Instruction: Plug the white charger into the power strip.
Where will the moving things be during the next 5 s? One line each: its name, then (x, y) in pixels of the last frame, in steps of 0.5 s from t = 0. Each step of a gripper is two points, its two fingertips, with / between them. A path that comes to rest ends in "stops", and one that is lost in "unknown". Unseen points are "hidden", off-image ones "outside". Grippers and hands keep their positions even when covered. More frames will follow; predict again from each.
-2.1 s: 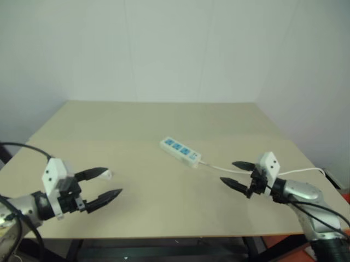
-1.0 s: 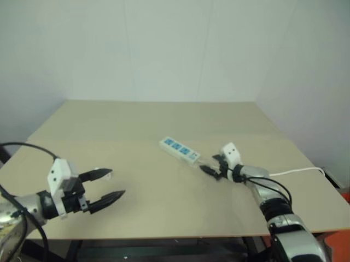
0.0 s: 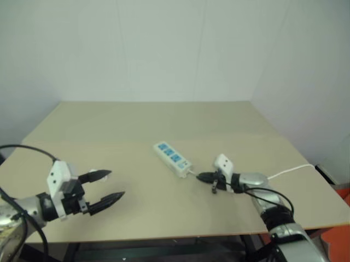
white power strip with blue sockets: (173, 159) (170, 164) (170, 164) (170, 164) (168, 165) (164, 165) (162, 167) (161, 172) (159, 176) (157, 182) (154, 189)
left gripper: (112, 171)/(125, 192) (114, 169)/(127, 190) (116, 169)/(129, 189) (118, 168)/(129, 189) (116, 169)/(128, 190) (116, 169)/(128, 190) (116, 167)/(127, 188) (115, 161)/(125, 184) (110, 156)/(117, 178) (101, 148)/(103, 171) (92, 140)/(90, 164)
right gripper: (197, 175)/(196, 177) (197, 180)/(190, 193) (199, 163)/(185, 174) (190, 163)/(176, 170) (180, 163)/(167, 173) (178, 164)/(165, 175) (177, 165)/(166, 177) (177, 166)/(168, 183) (175, 169)/(168, 186) (173, 174)/(167, 192) (171, 179)/(165, 198)

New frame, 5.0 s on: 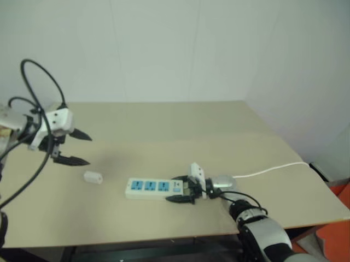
white power strip with blue sockets: (154, 189) (154, 189) (154, 189) (153, 188) (153, 188) (153, 188) (153, 191) (150, 193) stops
white charger: (93, 177) (93, 177) (93, 177) (93, 177) (93, 177) (101, 170) (142, 133) (167, 154) (162, 166) (158, 178) (157, 180)
left gripper: (92, 140)/(90, 164) (93, 154)/(86, 171) (94, 171)/(85, 183) (96, 175)/(89, 187) (96, 175)/(90, 191) (104, 168)/(101, 178) (147, 128)/(148, 136) (172, 145)/(174, 153) (168, 156)/(170, 165) (165, 170)/(165, 178) (164, 171)/(165, 180)

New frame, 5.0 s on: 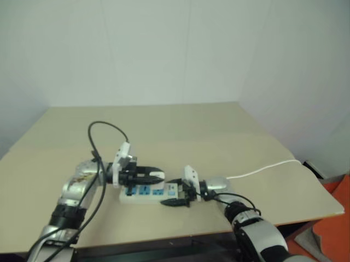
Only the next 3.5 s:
white charger: (157, 180) (157, 185) (159, 186) (157, 188) (155, 191) (156, 190) (159, 190) (163, 189)
left gripper: (164, 171)/(165, 180) (165, 176)/(165, 185) (166, 177)/(166, 186) (164, 180)/(165, 188) (162, 182)/(162, 191) (151, 184)/(151, 201) (141, 180)/(137, 204) (135, 177)/(130, 204)
right gripper: (165, 183)/(160, 202) (165, 183)/(160, 202) (165, 183)/(160, 202) (165, 183)/(160, 202) (164, 184)/(159, 204) (164, 184)/(159, 204) (167, 183)/(163, 204) (172, 182)/(170, 205)

